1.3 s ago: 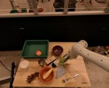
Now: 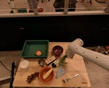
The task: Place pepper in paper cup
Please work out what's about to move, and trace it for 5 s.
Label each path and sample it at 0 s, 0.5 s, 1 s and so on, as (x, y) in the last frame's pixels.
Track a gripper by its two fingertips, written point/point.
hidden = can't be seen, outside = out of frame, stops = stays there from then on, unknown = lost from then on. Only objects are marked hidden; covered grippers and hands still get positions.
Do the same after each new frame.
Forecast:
green pepper: (63, 59) (60, 59) (57, 59) (54, 59) (51, 59) (48, 59) (46, 59) (43, 59) (40, 59) (39, 59) (37, 60)
robot's right gripper: (67, 57)/(66, 56) (60, 54)/(60, 54) (57, 55)/(56, 54) (52, 55)/(52, 55) (48, 57)/(47, 56) (43, 58)/(42, 58) (45, 58)/(44, 57) (42, 58)/(41, 57) (42, 58)/(42, 58) (41, 58)/(41, 58) (40, 58)/(39, 58)

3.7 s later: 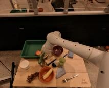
green pepper: (41, 59) (40, 59) (38, 59) (37, 60) (35, 60) (34, 61) (32, 61) (31, 61) (29, 62) (28, 62) (26, 62)
robot's right gripper: (43, 58)/(42, 58) (41, 58)/(40, 58) (42, 58)/(41, 58) (38, 59)/(38, 58) (40, 59)/(39, 58) (37, 59)/(36, 59) (36, 60)/(35, 60) (34, 60)/(33, 60) (30, 61)/(29, 61) (29, 62)/(28, 62) (27, 62)/(27, 62)

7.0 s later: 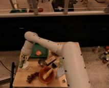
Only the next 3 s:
green pepper: (22, 63) (22, 64) (20, 65) (19, 65) (20, 65) (21, 65) (22, 65)
robot's right gripper: (23, 64)/(22, 64) (23, 65)/(22, 65) (21, 65)/(20, 65) (20, 67)/(19, 66) (20, 67)/(20, 66) (24, 68)/(18, 65) (28, 68)/(16, 63)

